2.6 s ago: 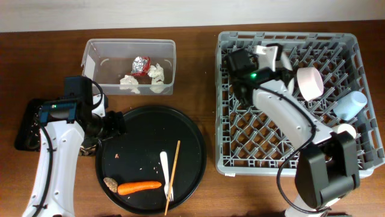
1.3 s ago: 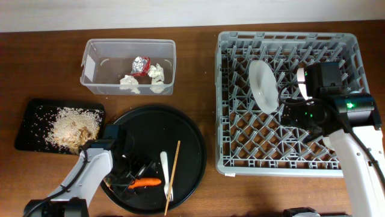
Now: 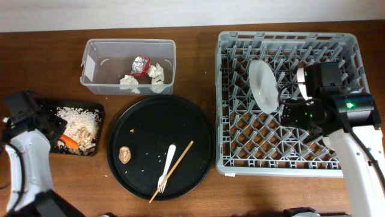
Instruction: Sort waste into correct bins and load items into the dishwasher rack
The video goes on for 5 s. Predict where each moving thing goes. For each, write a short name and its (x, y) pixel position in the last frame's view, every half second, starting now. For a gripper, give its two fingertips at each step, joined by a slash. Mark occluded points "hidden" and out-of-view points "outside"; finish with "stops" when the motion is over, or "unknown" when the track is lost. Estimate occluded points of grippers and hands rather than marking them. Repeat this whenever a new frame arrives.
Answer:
brown food scrap: (125, 155) (125, 155) (126, 155) (128, 156) (132, 156) (133, 162) hidden hidden (63, 125) hidden hidden
wooden chopstick: (171, 172) (171, 172) (171, 172) (171, 172) (171, 172) (176, 168) (176, 168) (176, 168) (178, 168) (184, 170) (195, 163)
robot's left gripper: (54, 137)/(58, 130) (55, 151)/(68, 127) (114, 143)/(138, 134) (123, 160)/(140, 154) (126, 156)/(140, 151) (132, 159)/(134, 158) (81, 116)/(83, 115) (48, 125)/(63, 109) (118, 134)/(144, 128) (82, 144)/(113, 133) (84, 145)/(114, 133)
robot's right gripper: (289, 117)/(325, 125) (290, 120)/(326, 127) (290, 120)/(326, 127) (290, 120)/(326, 127) (290, 121)/(326, 128) (290, 121)/(326, 128) (290, 122)/(326, 129) (290, 124)/(326, 131) (250, 130)/(281, 131) (172, 162)/(194, 159) (212, 124)/(213, 124)

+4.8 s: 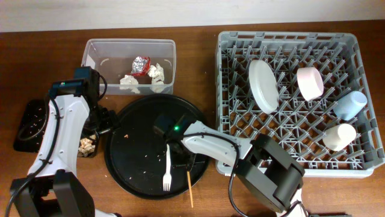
white plastic fork: (168, 166) (168, 166) (168, 166) (168, 165) (166, 164) (173, 149) (222, 115) (230, 111) stops
wooden chopstick: (188, 171) (205, 152) (221, 133) (224, 129) stops
robot's left gripper: (83, 144)/(113, 133) (84, 144)/(114, 133) (84, 143)/(114, 131) (84, 143)/(114, 131) (84, 143)/(115, 131) (84, 143)/(115, 132) (84, 143)/(115, 132) (84, 143)/(115, 132) (118, 119)/(149, 120) (87, 152)/(122, 147) (86, 154)/(122, 150)
robot's right gripper: (186, 165)/(186, 164) (234, 113)/(235, 113) (193, 120)/(211, 117) (152, 176)/(173, 175) (166, 180)/(178, 180) (176, 173)/(183, 173) (230, 123)/(238, 124) (227, 126)/(240, 126) (258, 105)/(286, 109) (283, 145)/(316, 149) (282, 149)/(316, 152)

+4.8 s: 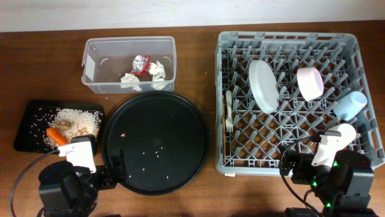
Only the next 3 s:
robot's left gripper: (86, 154)/(122, 150) (87, 154)/(122, 150) (87, 154)/(122, 150) (87, 154)/(122, 150) (105, 135)/(138, 138) stops
robot's right gripper: (282, 148)/(315, 151) (277, 132)/(310, 129) (267, 133)/(299, 129) stops

